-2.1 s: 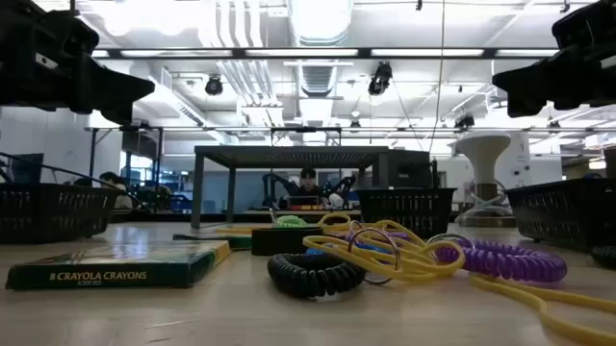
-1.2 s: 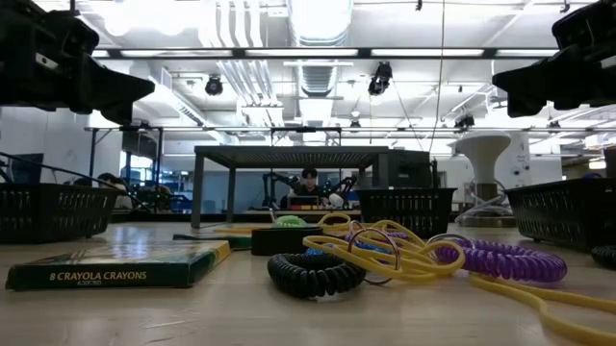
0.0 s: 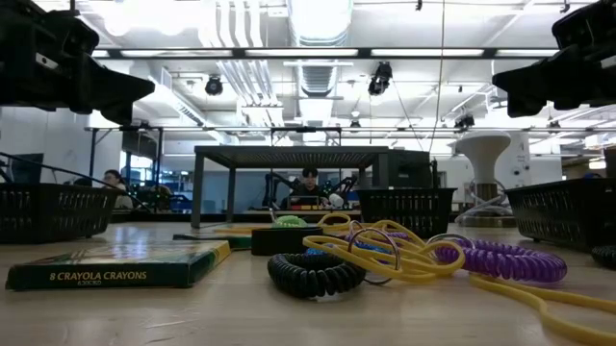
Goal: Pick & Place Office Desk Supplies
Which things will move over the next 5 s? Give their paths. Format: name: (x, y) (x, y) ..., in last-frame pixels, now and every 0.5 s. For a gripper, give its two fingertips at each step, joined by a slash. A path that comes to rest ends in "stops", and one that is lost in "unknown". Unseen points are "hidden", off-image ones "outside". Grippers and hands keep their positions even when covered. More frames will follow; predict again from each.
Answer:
black plastic basket: (406, 211) (406, 211) (406, 211) (406, 211) (406, 211) (411, 211) (425, 211) (438, 211) (438, 211) (432, 205) (394, 124)
robot's left gripper: (154, 90)/(153, 89) (154, 90)/(153, 89) (155, 89)/(154, 90) (154, 89)/(153, 88) (155, 88)/(154, 87) (154, 90)/(153, 90) (154, 90)/(153, 89) (155, 99)/(154, 98) (156, 106)/(155, 105) stops
robot's right gripper: (495, 80)/(495, 80) (495, 80)/(495, 80) (496, 34)/(496, 34) (468, 57)/(468, 57) (417, 95)/(415, 102) (386, 171)/(389, 173) (395, 195)/(397, 189) (407, 161)/(425, 158) (425, 204)/(438, 200) (429, 190)/(430, 190) (405, 59)/(405, 59)

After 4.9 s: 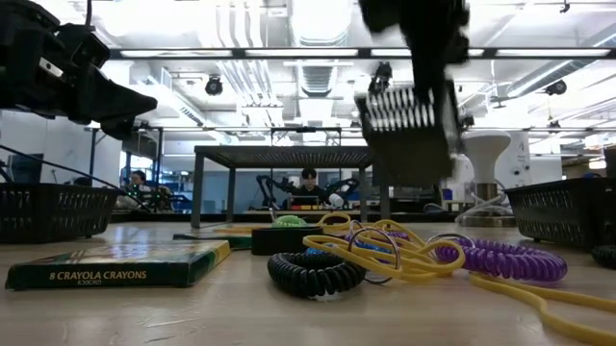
black plastic basket: (409, 133) (335, 89) (341, 121) (343, 123) (345, 129) stops
black plastic basket: (572, 214) (572, 214) (572, 214) (572, 214) (572, 214) (572, 214) (572, 214) (570, 214) (563, 213) (525, 174) (348, 27)
robot's right gripper: (420, 90)/(420, 91) (355, 87)/(355, 87) (353, 115)/(353, 115) (355, 119)/(355, 119) (356, 118)/(357, 118) (344, 63)/(347, 66) (496, 103)/(495, 106) outside outside outside outside

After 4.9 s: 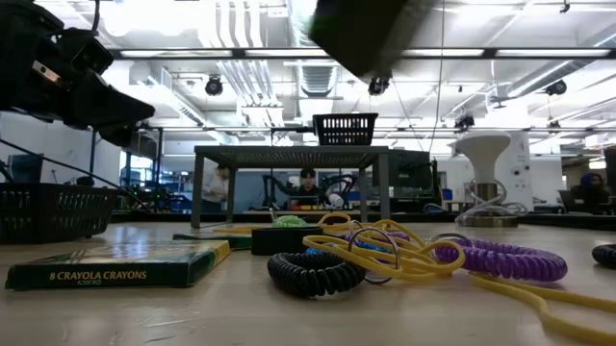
black plastic basket: (345, 129) (345, 129) (350, 129) stops
black plastic basket: (371, 21) (257, 53) (282, 110) (287, 126) stops
robot's right gripper: outside (257, 35)/(257, 36) (280, 109)/(280, 109) (286, 109)/(288, 109) (306, 74)/(311, 75) (391, 99)/(393, 98) (383, 118)/(385, 118) (388, 126)/(390, 126) (389, 114)/(391, 114) (388, 119)/(390, 119) (392, 125)/(394, 125)

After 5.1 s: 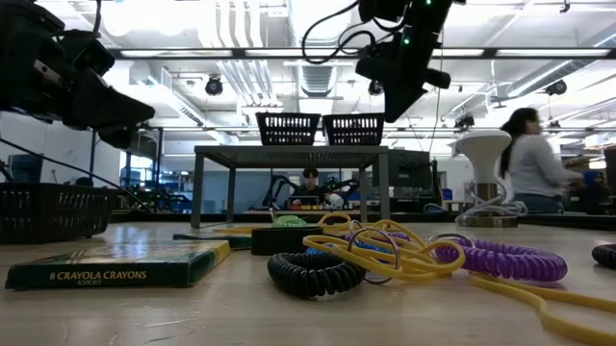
black plastic basket: (52, 212) (52, 212) (52, 212) (52, 212) (52, 212) (51, 212) (50, 212) (52, 187) (56, 144) (60, 102) (177, 50)
robot's left gripper: (153, 116)/(152, 115) (143, 101)/(142, 100) (152, 54)/(152, 54) (144, 112)/(144, 113) (60, 139)/(55, 139) (42, 195)/(24, 195) (96, 193)/(98, 187) (81, 218)/(81, 216) (46, 201)/(46, 200) (39, 49)/(38, 48) (187, 41)/(187, 41)
robot's right gripper: (387, 123)/(389, 123) (409, 101)/(411, 101) (406, 124)/(407, 124) (390, 178)/(392, 176) (366, 196)/(367, 194) (359, 193)/(360, 190) (367, 202)/(368, 199) stops

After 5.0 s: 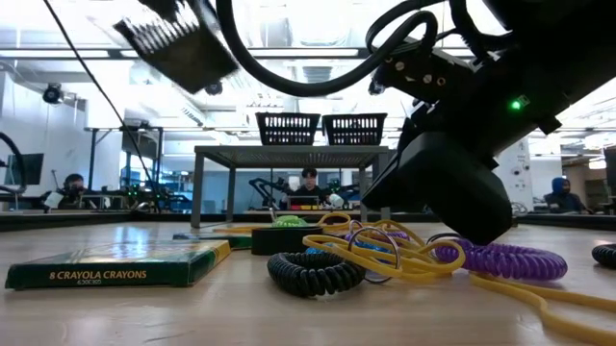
black plastic basket: (177, 50) (215, 123) (222, 127) stops
robot's left gripper: (187, 41)/(187, 41) (223, 127)/(223, 127) (231, 131)/(230, 132) (245, 122)/(241, 126) (223, 34)/(220, 31) (126, 26)/(92, 13) (77, 122)/(41, 115) (111, 128)/(81, 126) (159, 186)/(144, 188) (188, 170)/(179, 171) (187, 185)/(179, 188)
robot's right gripper: (367, 202)/(368, 199) (365, 201)/(366, 199) (365, 201)/(366, 199) (366, 205)/(367, 203) (366, 205)/(367, 202) (353, 198)/(355, 196) (338, 191)/(340, 190) (309, 193)/(311, 191) (260, 182)/(274, 179) (275, 217)/(286, 214) (272, 225)/(275, 223)

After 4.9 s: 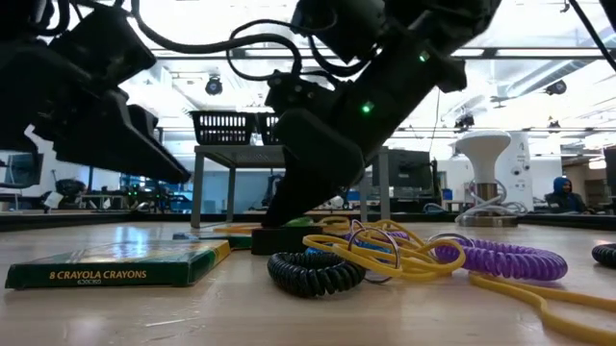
green coil keychain: (295, 225) (293, 189) (307, 122) hidden hidden hidden hidden hidden hidden hidden hidden
robot's left gripper: (188, 180)/(179, 182) (188, 189)/(180, 193) (189, 188)/(181, 192) (188, 189)/(180, 194) (185, 193)/(177, 197) (185, 194)/(176, 198) (184, 195)/(176, 199) (184, 195)/(176, 199) (183, 197)/(174, 201) (182, 198)/(173, 204) (210, 160)/(201, 162)
robot's right gripper: (268, 229)/(274, 226) (271, 164)/(271, 164) (273, 62)/(273, 62) (331, 113)/(331, 113) (338, 113)/(342, 112) (339, 20)/(346, 24) (449, 75)/(447, 79) (350, 160)/(360, 160) (280, 233)/(290, 227) (281, 203)/(282, 203) (313, 166)/(313, 166)

